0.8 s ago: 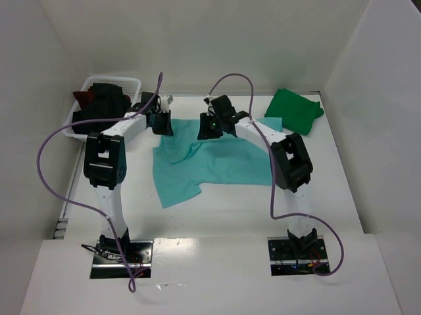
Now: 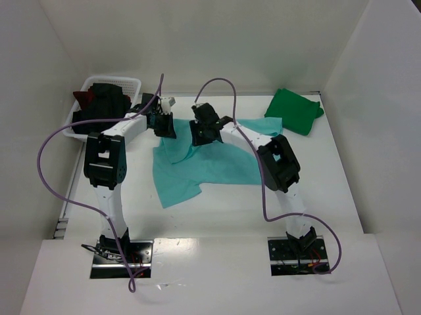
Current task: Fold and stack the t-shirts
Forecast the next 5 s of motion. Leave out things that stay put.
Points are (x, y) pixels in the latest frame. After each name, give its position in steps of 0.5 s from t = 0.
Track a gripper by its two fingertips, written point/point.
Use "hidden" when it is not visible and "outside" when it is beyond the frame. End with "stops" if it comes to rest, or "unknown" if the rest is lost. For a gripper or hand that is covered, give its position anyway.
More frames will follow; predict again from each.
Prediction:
robot's left gripper: (175, 137)/(175, 137) (175, 138)/(176, 138) (174, 141)/(174, 141) (173, 144)/(174, 144) (172, 144)/(172, 144) (163, 137)/(165, 137) (160, 135)/(162, 135) (168, 127)/(170, 126) (175, 138)/(175, 138) (170, 138)/(170, 138) (165, 136)/(165, 136)
robot's right gripper: (193, 145)/(198, 143) (190, 152)/(197, 150) (199, 147)/(200, 146) (201, 154)/(201, 154) (199, 157)/(199, 157) (205, 137)/(213, 136) (246, 128)/(254, 129) (263, 127)/(269, 128) (276, 130)/(280, 132) (274, 134)/(280, 137) (274, 137)/(280, 140)

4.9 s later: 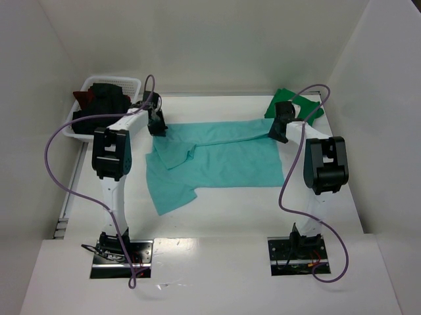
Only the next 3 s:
robot's right gripper: (273, 137)/(279, 139) (270, 140)/(275, 142) (269, 134)/(274, 136) (269, 128)/(273, 130) (270, 130)/(270, 130) (275, 130)/(275, 130) (275, 124)/(280, 126)

